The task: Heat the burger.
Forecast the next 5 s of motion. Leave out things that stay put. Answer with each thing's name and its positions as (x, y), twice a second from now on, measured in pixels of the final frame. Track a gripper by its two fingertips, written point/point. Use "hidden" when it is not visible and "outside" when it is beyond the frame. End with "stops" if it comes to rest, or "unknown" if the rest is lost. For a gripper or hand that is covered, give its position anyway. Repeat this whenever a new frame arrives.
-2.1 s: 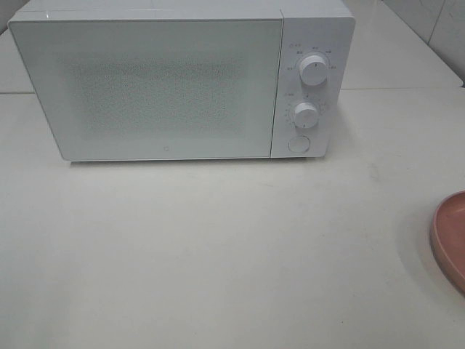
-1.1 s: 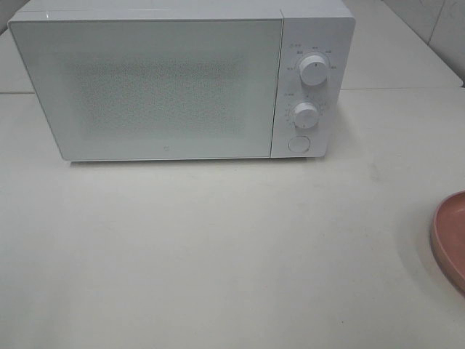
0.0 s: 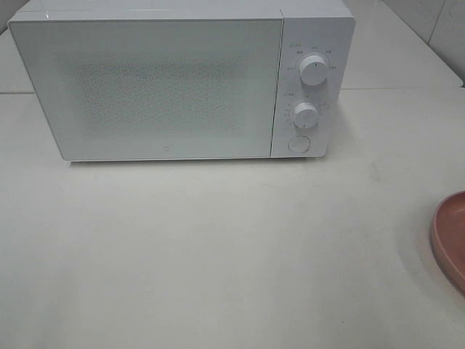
black robot gripper: outside outside (431, 89)/(436, 87) (409, 115)/(415, 113) (355, 146)/(360, 145) (323, 145)/(328, 144) (323, 134)/(335, 134) (334, 142)/(341, 145) (328, 150)/(328, 156) (315, 148)/(316, 154) (303, 146)/(304, 151)

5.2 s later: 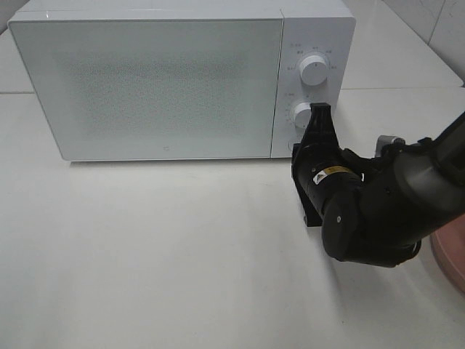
white microwave door: (154, 90) (154, 90) (154, 90) (154, 90) (149, 104) (123, 139) (82, 168) (64, 177) stops
black robot gripper: (298, 145)/(299, 151) (298, 144)/(299, 149) (298, 143)/(299, 148) (297, 142)/(298, 146) (296, 141)/(297, 145) (296, 140)/(297, 144) (298, 140)/(300, 144) (297, 144)/(299, 149) (291, 184)/(297, 186) (315, 227)/(329, 223) (371, 239)/(396, 230)

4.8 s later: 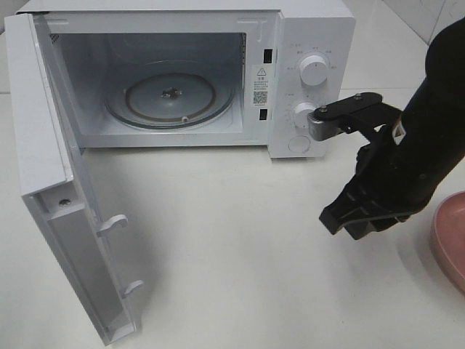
pink plate: (456, 242) (456, 242) (456, 242) (456, 242) (456, 242) (456, 242) (458, 242) (461, 241) (461, 238) (461, 234) (461, 228)
black robot gripper: (355, 236)/(379, 228) (395, 243)/(422, 233) (417, 241)/(456, 221) (405, 260)/(460, 236) (408, 270)/(464, 247) (422, 273)/(458, 263) (438, 269)/(450, 261) (444, 269)/(454, 260) (443, 267)/(454, 257) (442, 262)/(452, 252) (439, 258)/(447, 247)

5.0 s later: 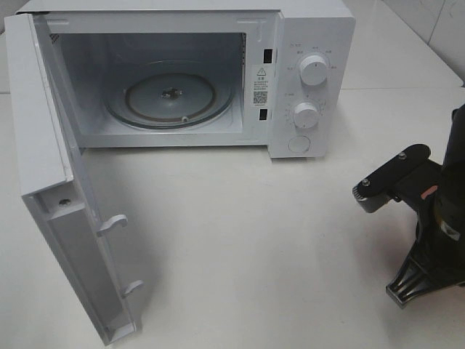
pink plate: (461, 228) (456, 224) (437, 230) (399, 230) (354, 229) (309, 228) (277, 217) (268, 192) (259, 175) (245, 159) (234, 154)
burger: hidden hidden (443, 197) (398, 193) (341, 192) (284, 191) (248, 185) (239, 168) (232, 151) (218, 136) (206, 133)
black robot gripper: (439, 258)/(447, 247) (424, 265)/(432, 253) (400, 285)/(404, 271) (381, 293)/(384, 277) (356, 293)/(358, 277) (330, 289)/(332, 273) (310, 273)/(312, 257) (308, 239)/(309, 224) (304, 211)/(306, 197) (295, 192)/(297, 178) (278, 185)/(279, 172)

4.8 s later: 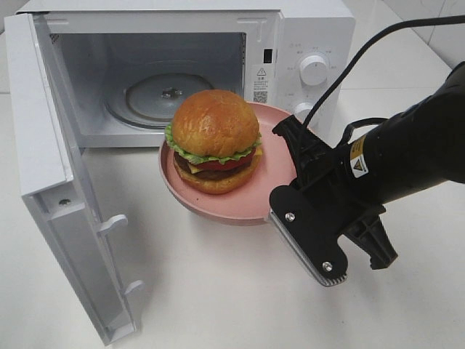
pink plate: (242, 162) (221, 142) (200, 125) (180, 114) (167, 107) (161, 97) (159, 92) stops
burger: (214, 142) (195, 120) (175, 103) (158, 92) (148, 86) (145, 74) (144, 67) (145, 65) (144, 71) stops
black robot gripper: (290, 196)/(291, 182) (259, 169)/(261, 156) (230, 148)/(231, 136) (203, 132)/(204, 121) (183, 121)/(185, 111) (172, 112)/(173, 102) (167, 108)/(168, 97) (166, 108)/(167, 97) (175, 127)/(167, 92) (181, 142)/(167, 87) (196, 154)/(186, 94)

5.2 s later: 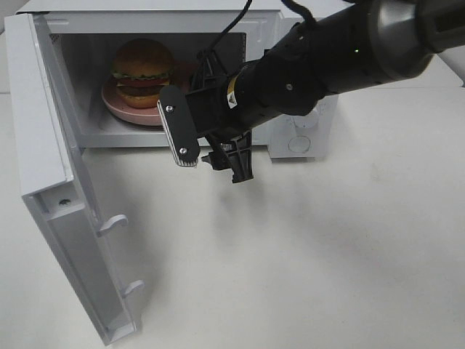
black robot gripper: (203, 159)/(195, 98) (223, 165)/(229, 109) (269, 197)/(284, 164) (340, 210)/(359, 182) (384, 214)/(406, 185) outside outside outside outside outside outside

